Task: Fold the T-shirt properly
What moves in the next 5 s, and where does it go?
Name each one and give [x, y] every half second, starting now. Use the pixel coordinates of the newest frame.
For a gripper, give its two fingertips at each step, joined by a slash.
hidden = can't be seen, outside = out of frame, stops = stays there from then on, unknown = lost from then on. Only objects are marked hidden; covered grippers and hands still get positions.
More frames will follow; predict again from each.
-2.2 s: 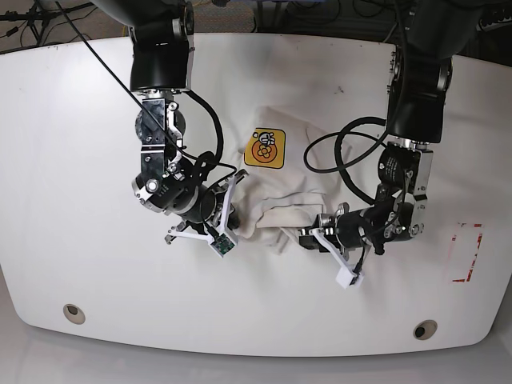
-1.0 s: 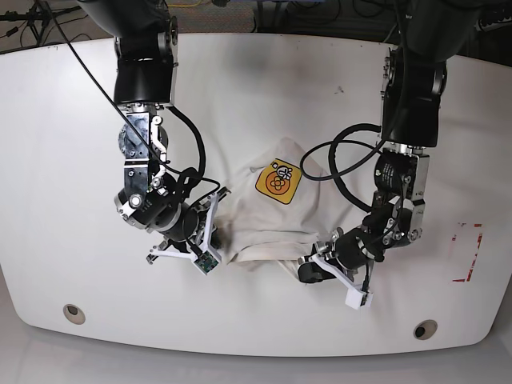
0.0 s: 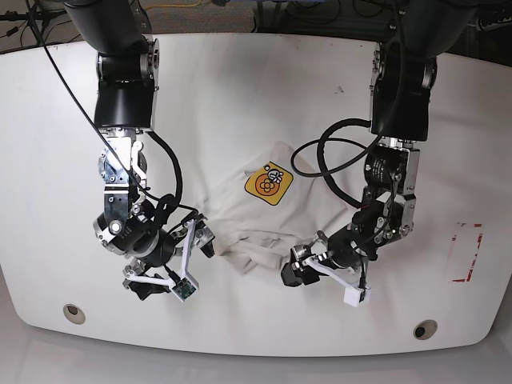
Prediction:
white T-shirt with yellow print: [274, 210] [274, 210] [274, 210] [271, 207] [267, 201] [263, 185] [267, 166] [269, 162] stops
robot's left gripper: [318, 282]/[292, 290] [322, 299]/[290, 303] [348, 251]/[318, 255] [331, 228]/[301, 230] [326, 205]/[300, 206] [304, 169]/[278, 168] [290, 131]/[263, 127] [314, 160]/[286, 151] [344, 214]/[315, 210] [331, 222]/[304, 220] [324, 213]/[298, 209]
robot's right gripper: [207, 258]/[171, 285] [219, 259]/[183, 286] [232, 244]/[209, 262] [232, 236]/[227, 239] [214, 215]/[210, 218] [221, 211]/[217, 214] [239, 201]/[235, 205] [238, 198]/[234, 202] [237, 197]/[233, 201] [238, 198]/[234, 202] [226, 219]/[222, 224]

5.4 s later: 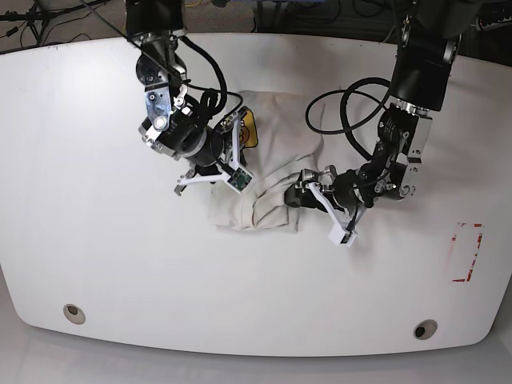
robot's left gripper: [316, 214]/[290, 209] [315, 212]/[289, 208] [316, 212]/[290, 208] [310, 205]/[289, 200] [304, 212]/[299, 211] [310, 217]/[305, 216] [309, 237]/[303, 236] [313, 261]/[307, 260] [314, 275]/[306, 274] [328, 261]/[306, 259] [324, 249]/[302, 247]
robot's right gripper: [241, 169]/[237, 173] [249, 143]/[245, 147] [259, 133]/[255, 137] [259, 133]/[255, 137] [259, 133]/[255, 138] [259, 134]/[255, 138] [271, 126]/[267, 131] stops

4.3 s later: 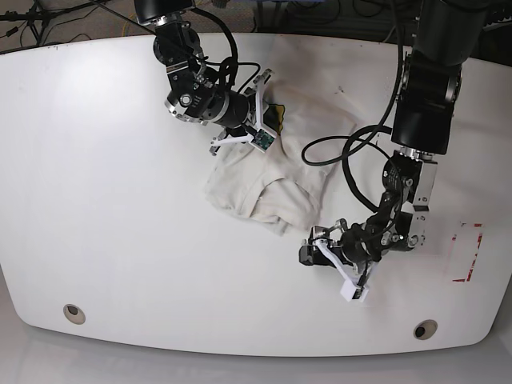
white T-shirt with yellow print: [278, 156] [278, 156] [278, 156] [280, 157] [282, 157] [284, 158] [289, 157] [293, 156] [292, 157] [292, 157] [329, 163]
robot's left gripper: [325, 270]/[304, 268] [331, 257]/[309, 255] [298, 273]/[277, 267] [309, 215]/[288, 205] [318, 171]/[297, 159] [306, 148]/[285, 134] [312, 133]/[292, 121] [312, 159]/[291, 147] [310, 204]/[285, 194] [294, 199]/[266, 190] [305, 190]/[280, 181]
robot's right gripper: [273, 125]/[270, 129] [273, 125]/[270, 129] [270, 135]/[266, 140] [228, 190]/[224, 195] [227, 192]/[222, 196] [229, 190]/[225, 193] [240, 195]/[237, 198] [237, 200]/[233, 204] [195, 230]/[174, 245] [186, 222]/[158, 238] [186, 213]/[158, 230]

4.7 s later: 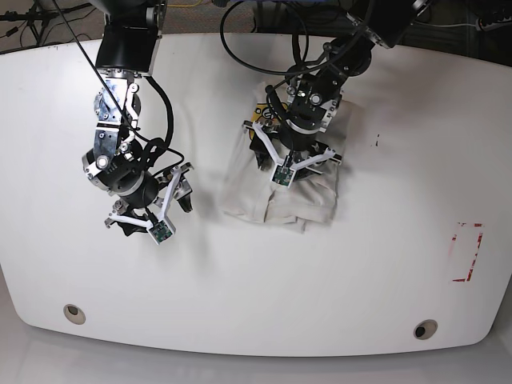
white T-shirt with yellow print: [292, 158] [354, 167] [416, 176] [467, 165] [490, 151] [494, 147] stops
robot's left gripper: [294, 188]/[267, 179] [322, 199]/[297, 189] [419, 200]/[395, 192] [476, 184]/[455, 175] [505, 179]/[485, 168] outside/[496, 166] [501, 234]/[478, 222] [442, 231]/[412, 223] [417, 143]/[386, 138] [388, 51]/[360, 44] outside
robot's right gripper: [186, 214]/[158, 231] [186, 213]/[157, 230] [187, 213]/[159, 231] [198, 211]/[169, 229] [197, 200]/[168, 218] [198, 192]/[168, 210] [192, 205]/[161, 222] [168, 185]/[136, 195] [165, 116]/[133, 122] [167, 57]/[137, 61] [175, 1]/[149, 1]

